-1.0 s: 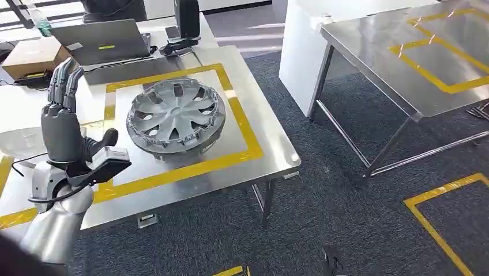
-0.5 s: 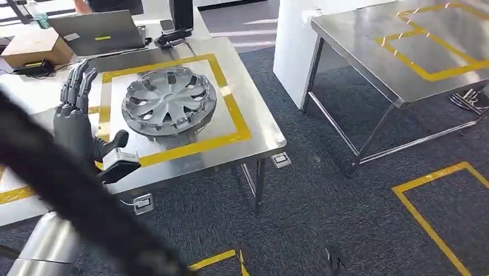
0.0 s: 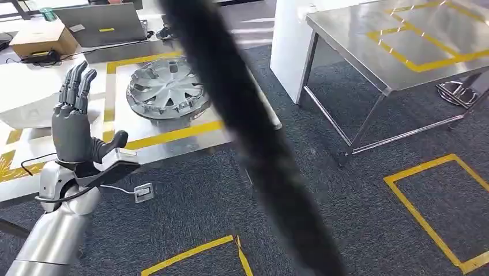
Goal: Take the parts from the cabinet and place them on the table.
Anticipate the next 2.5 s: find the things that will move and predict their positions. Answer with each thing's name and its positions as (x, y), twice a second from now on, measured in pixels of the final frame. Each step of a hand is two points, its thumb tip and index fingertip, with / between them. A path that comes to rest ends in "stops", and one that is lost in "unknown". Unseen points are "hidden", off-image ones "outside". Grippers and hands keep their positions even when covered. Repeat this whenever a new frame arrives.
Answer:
left robot hand: (122, 133)/(94, 72) (124, 139)/(97, 80) (123, 146)/(99, 92) (127, 176)/(108, 135) outside outside

